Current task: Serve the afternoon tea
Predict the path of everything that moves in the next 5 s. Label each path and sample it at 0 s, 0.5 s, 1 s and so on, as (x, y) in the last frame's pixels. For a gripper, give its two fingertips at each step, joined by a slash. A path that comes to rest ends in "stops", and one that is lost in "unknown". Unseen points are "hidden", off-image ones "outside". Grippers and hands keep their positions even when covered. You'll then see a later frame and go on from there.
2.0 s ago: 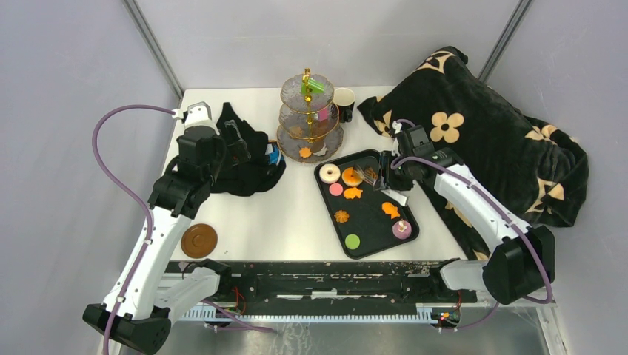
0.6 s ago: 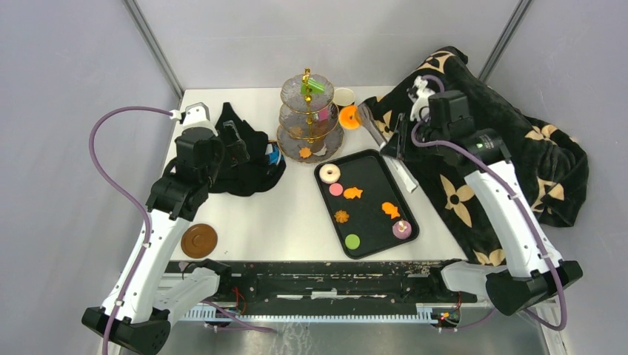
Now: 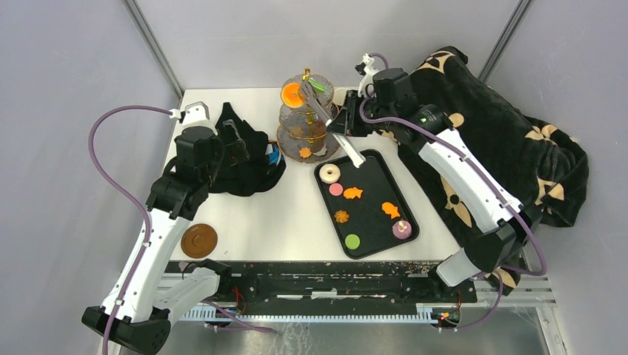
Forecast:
white donut: (330, 174) (330, 174) (330, 174) (330, 174) (330, 174) (330, 174) (330, 174) (329, 174) (329, 175) (332, 177) (332, 145)
metal tongs: (332, 124) (327, 121) (323, 123) (324, 125) (336, 122) (366, 162) (366, 191) (361, 187) (358, 187) (362, 188) (361, 161)
robot's right gripper: (330, 128)/(333, 128) (324, 126)/(328, 126) (320, 128)/(323, 128) (319, 130)/(329, 132) (329, 124)/(341, 125) (369, 162)/(377, 161) (360, 201)/(368, 202) (357, 190)/(366, 191) (352, 191)/(361, 192) (358, 192)/(365, 193) (375, 183)/(383, 184)

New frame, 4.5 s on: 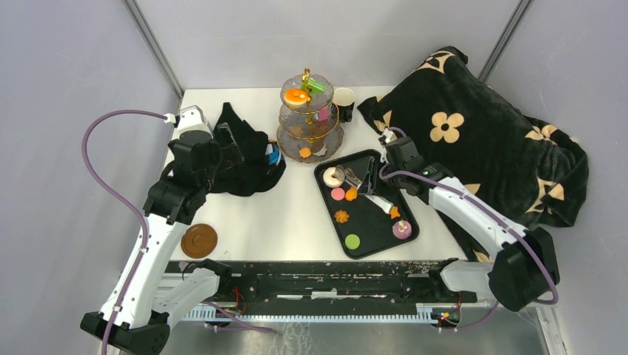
white donut: (333, 177) (331, 142) (330, 107) (324, 90) (319, 93) stops
metal tongs: (362, 188) (361, 159) (360, 129) (356, 113) (352, 113) (351, 115) (367, 144) (367, 167) (363, 169) (362, 169) (368, 167)
orange fish cookie: (353, 193) (353, 193) (353, 193) (353, 193) (353, 193) (353, 193) (347, 187) (341, 182) stops
robot's right gripper: (359, 192)/(366, 193) (377, 179)/(384, 180) (368, 125)/(376, 125) (353, 115)/(360, 115) (347, 118)/(355, 118) (346, 117)/(359, 117) (369, 106)/(384, 106) (380, 155)/(396, 155) (375, 176)/(391, 178) (365, 172)/(378, 177) (372, 174)/(372, 174)

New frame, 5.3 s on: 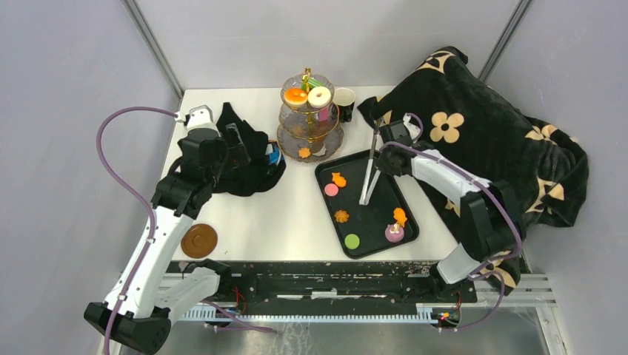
metal tongs: (376, 163) (337, 196) (287, 221) (296, 219) (299, 219) (299, 220) (323, 212) (355, 203) (416, 235) (409, 251) (388, 238)
purple cupcake: (394, 232) (394, 232) (394, 232) (394, 232) (394, 232) (394, 232) (394, 232) (394, 232) (394, 233) (389, 234) (369, 229)
robot's left gripper: (212, 155)/(243, 146) (212, 157)/(242, 148) (210, 157)/(241, 148) (210, 157)/(240, 148) (214, 157)/(244, 149) (218, 157)/(248, 150) (218, 157)/(248, 150) (217, 157)/(247, 149) (222, 154)/(252, 147) (229, 152)/(258, 145) (230, 152)/(259, 145)
robot's right gripper: (382, 169)/(382, 169) (351, 198)/(351, 198) (301, 218)/(301, 218) (296, 219)/(310, 205) (302, 233)/(322, 216) (301, 237)/(317, 222) (307, 230)/(307, 230) (352, 212)/(352, 212) (422, 243)/(422, 243) (421, 262)/(421, 262) (389, 251)/(389, 251)

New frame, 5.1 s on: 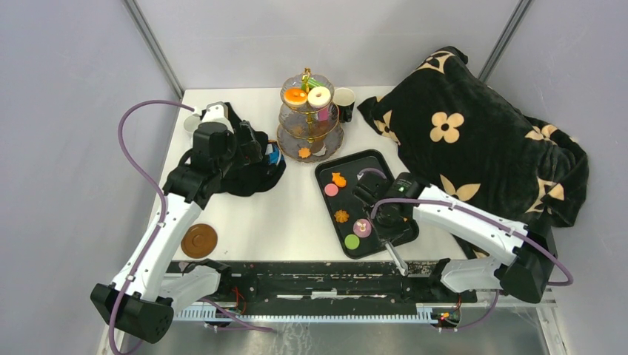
metal tongs: (381, 231) (401, 244) (405, 255) (396, 257) (381, 237) (364, 211) (343, 182) (323, 166) (313, 152) (310, 145) (308, 140)
purple cupcake: (362, 228) (362, 228) (362, 228) (362, 228) (350, 205) (335, 176) (314, 143) (299, 131) (295, 120) hidden hidden
robot's left gripper: (230, 152)/(259, 146) (236, 153)/(264, 147) (237, 154)/(265, 147) (235, 153)/(263, 146) (234, 153)/(262, 146) (233, 153)/(261, 146) (226, 155)/(254, 146) (218, 157)/(247, 148) (210, 158)/(240, 149) (205, 158)/(236, 149) (205, 158)/(236, 149)
robot's right gripper: (385, 242)/(385, 242) (401, 252)/(405, 250) (409, 267)/(414, 264) (399, 267)/(408, 261) (387, 256)/(399, 249) (384, 238)/(390, 234) (345, 190)/(351, 187) (322, 171)/(328, 168) (310, 158)/(316, 155) (311, 151)/(316, 149) (305, 146)/(318, 144)

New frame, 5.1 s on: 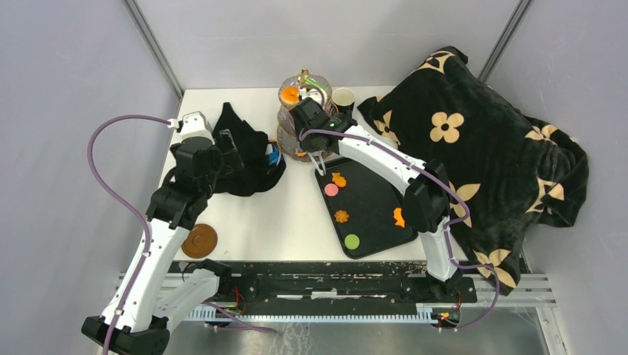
metal tongs: (308, 139) (312, 142) (315, 144) (319, 148) (323, 161) (309, 201) (295, 214) (295, 214) (299, 212) (329, 215) (364, 226)
small black cloth: (241, 160) (241, 160) (241, 160) (241, 160) (241, 160) (241, 160) (241, 160) (241, 160) (242, 161) (259, 173) (287, 195)
robot's right gripper: (304, 145)/(317, 143) (311, 147)/(318, 146) (317, 154)/(324, 153) (317, 152)/(325, 151) (330, 161)/(334, 160) (311, 203)/(314, 202) (297, 221)/(304, 217) (292, 226)/(311, 215) (295, 217)/(300, 215) (329, 212)/(330, 211) (367, 233)/(369, 232)

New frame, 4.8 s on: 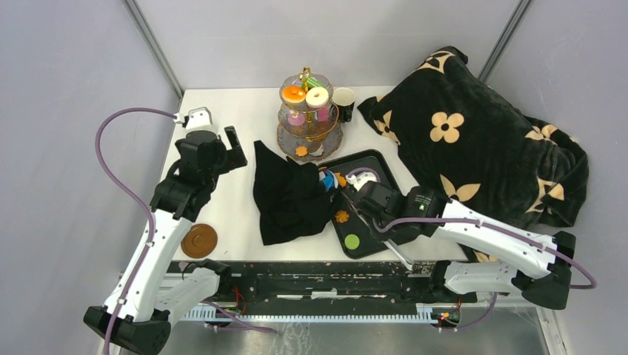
metal tongs: (372, 227) (348, 224) (357, 237) (374, 235) (401, 226) (415, 224) (391, 244) (384, 249) (384, 252) (386, 246) (387, 241)
green round cookie: (352, 241) (352, 241) (352, 241) (352, 241) (352, 241) (352, 241) (352, 241) (352, 241) (353, 240) (361, 230) (362, 224)
small black cloth: (291, 196) (279, 193) (281, 194) (279, 192) (273, 189) (259, 180) (252, 175) stops
robot's left gripper: (208, 156)/(239, 148) (240, 164)/(268, 162) (280, 200)/(306, 207) (293, 201)/(318, 209) (319, 211)/(340, 219) (272, 188)/(294, 185) (274, 160)/(299, 158) (268, 150)/(294, 150) stops
robot's right gripper: (374, 232)/(376, 231) (346, 229)/(348, 228) (354, 244)/(364, 239) (370, 242)/(379, 238) (405, 224)/(415, 222) (406, 223)/(417, 221) (384, 249)/(394, 242) (379, 256)/(389, 248) (378, 258)/(389, 249) (382, 251)/(393, 243) (382, 251)/(392, 244)

